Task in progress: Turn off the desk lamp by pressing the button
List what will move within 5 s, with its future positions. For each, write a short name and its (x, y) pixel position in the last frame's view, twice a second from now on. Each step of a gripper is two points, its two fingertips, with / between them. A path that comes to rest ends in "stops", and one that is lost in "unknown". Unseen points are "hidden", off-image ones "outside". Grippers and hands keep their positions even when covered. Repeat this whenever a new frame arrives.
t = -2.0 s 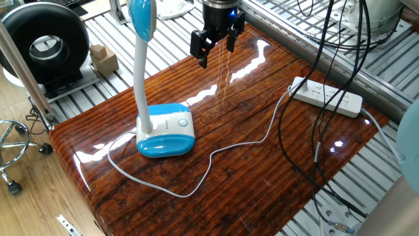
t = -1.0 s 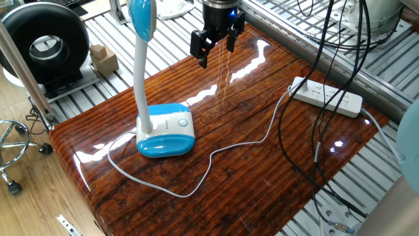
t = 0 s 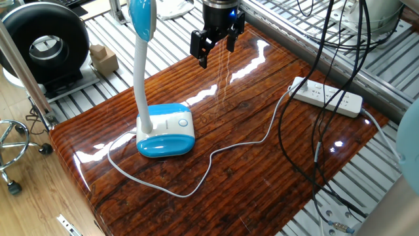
gripper: (204, 66)/(228, 52) (215, 62)/(216, 62) (205, 54)/(206, 54) (203, 54)/(204, 54) (198, 64)/(199, 64) (190, 78)/(191, 77) (184, 86)/(184, 86) (186, 91)/(187, 91) (194, 96)/(195, 96) (202, 99)/(203, 99) (199, 94)/(199, 94)

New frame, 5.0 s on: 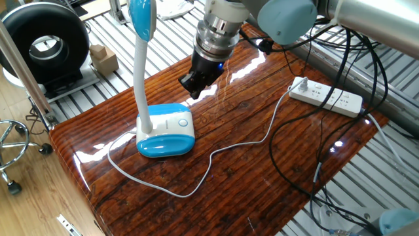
gripper: (193, 97)/(194, 97) (193, 100)/(193, 100) (188, 106)/(189, 106) (188, 112)/(189, 112) (187, 117)/(187, 117) (184, 118)/(185, 118) (183, 119)/(183, 119) (183, 121)/(183, 121) (183, 123)/(183, 123) (187, 120)/(188, 119) (201, 107)/(201, 107)

